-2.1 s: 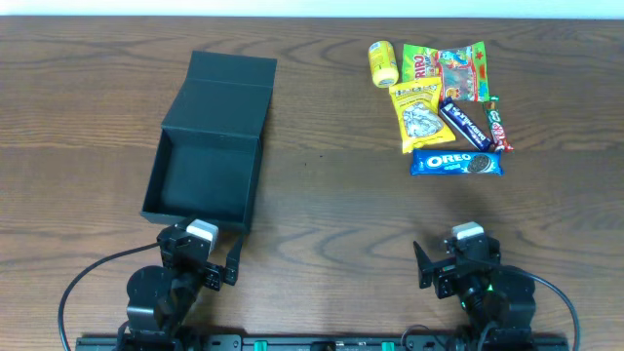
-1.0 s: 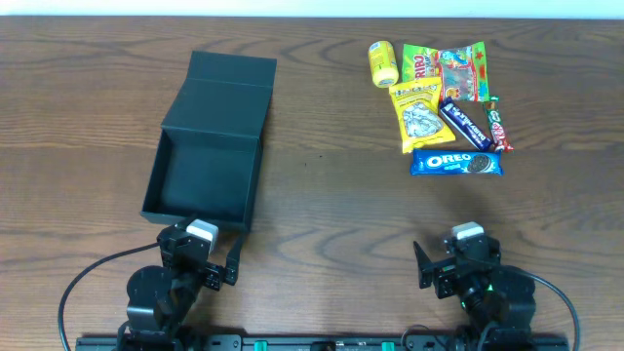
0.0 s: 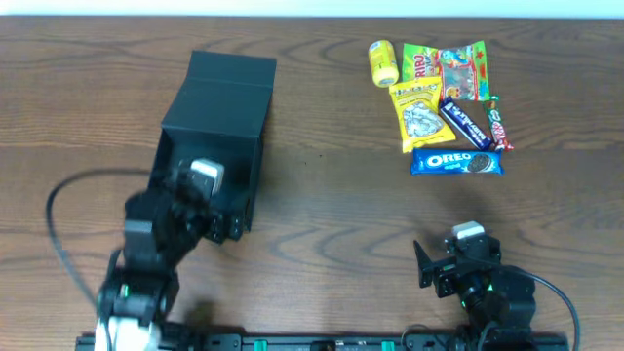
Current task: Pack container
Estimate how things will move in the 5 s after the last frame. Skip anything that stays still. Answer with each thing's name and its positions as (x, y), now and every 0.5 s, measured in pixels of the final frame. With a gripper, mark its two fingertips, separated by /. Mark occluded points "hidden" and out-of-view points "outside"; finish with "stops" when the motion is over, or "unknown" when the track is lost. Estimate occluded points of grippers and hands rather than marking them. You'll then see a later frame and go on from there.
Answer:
dark green box with open lid: (212, 142) (212, 142) (229, 137) (250, 137) (283, 151) (296, 157) (296, 157) (304, 156) (317, 153) (325, 152) (325, 152)
robot's left gripper: (206, 174)/(250, 192) (221, 186)/(260, 196) (245, 197)/(247, 198) (293, 191)/(294, 191) (334, 199)/(355, 195) (328, 189)/(373, 192) (214, 185)/(265, 182) (241, 199)/(259, 199) (273, 191)/(274, 191) (260, 196)/(302, 196) (249, 177)/(297, 178)

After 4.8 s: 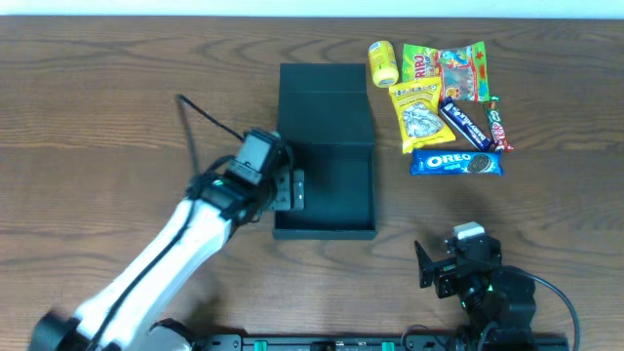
blue Oreo pack: (456, 163) (456, 163) (456, 163) (456, 163) (456, 163) (456, 163) (456, 163) (457, 158) (457, 147) (458, 136) (422, 130)
robot's left gripper: (257, 186)/(301, 186) (245, 176)/(294, 181) (244, 189)/(292, 193) (251, 147)/(299, 152) (243, 154)/(290, 157) (244, 156)/(291, 159) (245, 156)/(291, 159) (251, 159)/(297, 162) (247, 145)/(293, 151) (211, 128)/(258, 127) (166, 107)/(218, 101)
robot's right gripper: (417, 242)/(465, 228) (416, 237)/(464, 222) (402, 227)/(432, 213) (430, 189)/(461, 198) (386, 170)/(415, 160) (418, 162)/(450, 191) (453, 138)/(475, 176) (456, 140)/(474, 174) (457, 153)/(466, 170) (461, 145)/(468, 155) (413, 103)/(423, 110)

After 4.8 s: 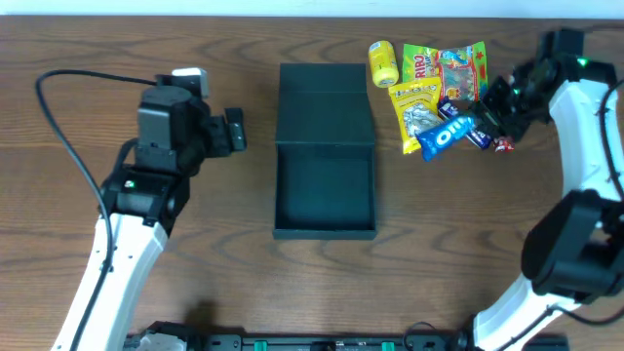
blue Oreo pack: (458, 129) (368, 133) (314, 148) (318, 168) (326, 171) stops
robot's left gripper: (188, 114)/(238, 111) (162, 107)/(213, 100) (162, 112)/(213, 105) (165, 112)/(216, 105) (165, 112)/(216, 105) (165, 112)/(216, 105) (164, 100)/(214, 91) (169, 93)/(217, 81) stops
robot's right gripper: (461, 112)/(469, 121) (341, 111)/(351, 119) (318, 135)/(324, 147) (326, 160)/(328, 170) (316, 119)/(324, 157) (377, 32)/(405, 68) (518, 14)/(554, 39) (497, 23)/(529, 38) (473, 45)/(499, 58) (454, 61)/(478, 72) (463, 76)/(463, 76)

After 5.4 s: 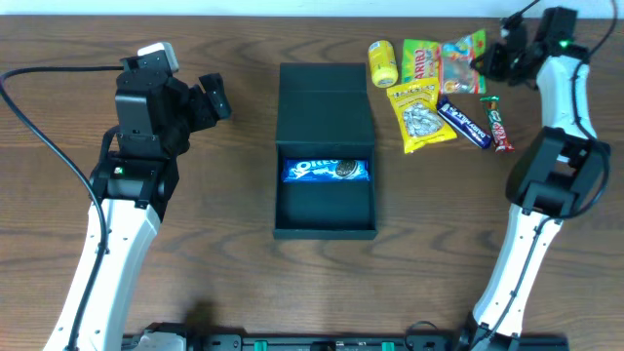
green Haribo bag: (444, 64) (481, 30) (413, 59) (367, 91) (382, 122) (389, 170) (331, 160) (325, 185) (329, 188) (333, 180) (333, 180)
robot's left gripper: (171, 91)/(218, 78) (166, 90)/(214, 78) (165, 90)/(215, 80) (168, 97)/(218, 89) (171, 97)/(220, 89) (172, 98)/(221, 90) (178, 102)/(226, 95) stops
robot's right gripper: (476, 60)/(476, 60) (495, 13)/(495, 13) (429, 41)/(429, 41) (373, 77)/(373, 77) (401, 110)/(401, 110) (410, 157)/(410, 157) (342, 152)/(342, 152) (334, 178)/(334, 178) (331, 161)/(354, 189) (342, 156)/(384, 147) (349, 177)/(382, 152)

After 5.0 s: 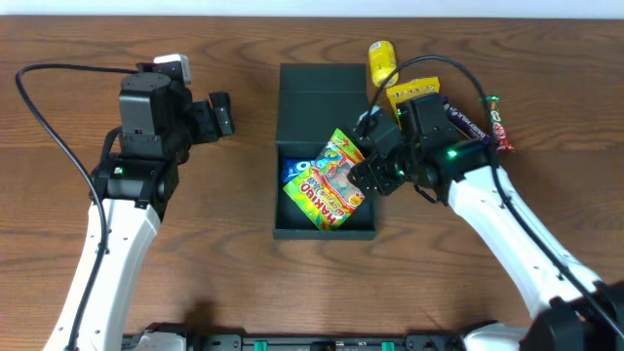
green Haribo bag: (333, 180) (333, 181) (331, 182) (329, 183) (326, 187) (325, 197) (344, 199) stops
robot's left gripper: (178, 104)/(226, 98) (178, 104)/(226, 98) (178, 104)/(226, 98) (178, 104)/(226, 98) (178, 104)/(226, 98) (178, 104)/(226, 98) (178, 106)/(227, 99) (181, 107)/(230, 102) (255, 125)/(278, 131) (314, 159)/(338, 183) (331, 155)/(353, 182)
robot's right gripper: (349, 178)/(381, 153) (346, 178)/(368, 155) (345, 181)/(350, 174) (346, 171)/(346, 171) (340, 188)/(340, 188) (337, 215)/(338, 215) (331, 194)/(380, 204) (344, 178)/(392, 175) (386, 155)/(435, 161) (404, 147)/(453, 155) (404, 149)/(453, 153)

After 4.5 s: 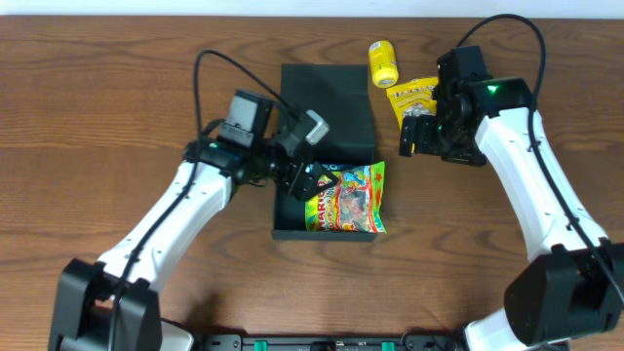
robot's left gripper: (314, 159)/(338, 183) (331, 155)/(353, 182) (342, 154)/(362, 182) (347, 160)/(366, 187) (353, 167)/(363, 182) (354, 170)/(363, 184) (357, 178)/(357, 179) (341, 176)/(342, 176) (324, 180)/(324, 180) (305, 166)/(305, 166) (296, 153)/(296, 153)
robot's right gripper: (404, 147)/(453, 155) (404, 149)/(453, 153) (404, 148)/(453, 151) (404, 149)/(453, 152) (404, 151)/(453, 153) (404, 151)/(453, 153) (404, 149)/(453, 151) (403, 146)/(452, 148) (404, 144)/(449, 146) (378, 162)/(411, 156) (352, 189)/(366, 183)

